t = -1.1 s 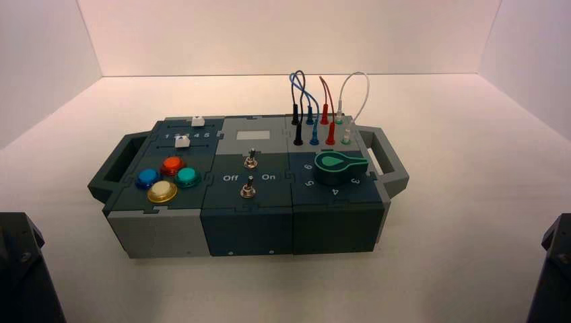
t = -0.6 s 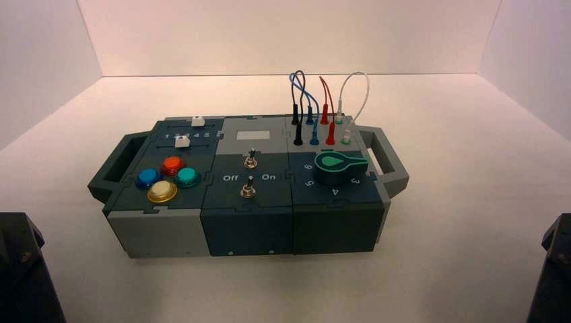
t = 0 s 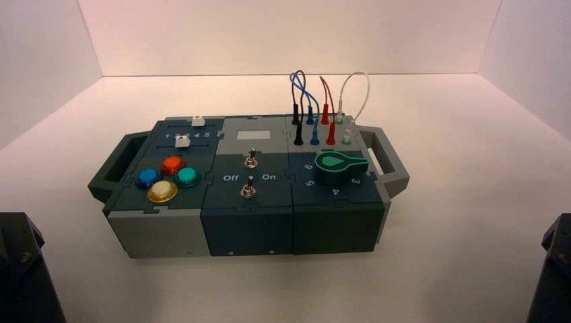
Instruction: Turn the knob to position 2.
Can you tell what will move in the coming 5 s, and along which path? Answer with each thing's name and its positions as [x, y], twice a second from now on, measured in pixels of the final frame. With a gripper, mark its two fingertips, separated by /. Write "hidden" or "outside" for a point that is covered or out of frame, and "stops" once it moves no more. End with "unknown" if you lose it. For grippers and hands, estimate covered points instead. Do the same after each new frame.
left gripper: outside outside outside [214, 85]/[219, 82] [221, 95]/[227, 90] stops
right gripper: outside outside outside [376, 142]/[382, 144] [377, 171]/[383, 173] [366, 185]/[371, 186] [358, 181]/[363, 183] [362, 175]/[367, 176] [363, 168]/[368, 170] [358, 163]/[364, 165] [362, 157]/[368, 159]

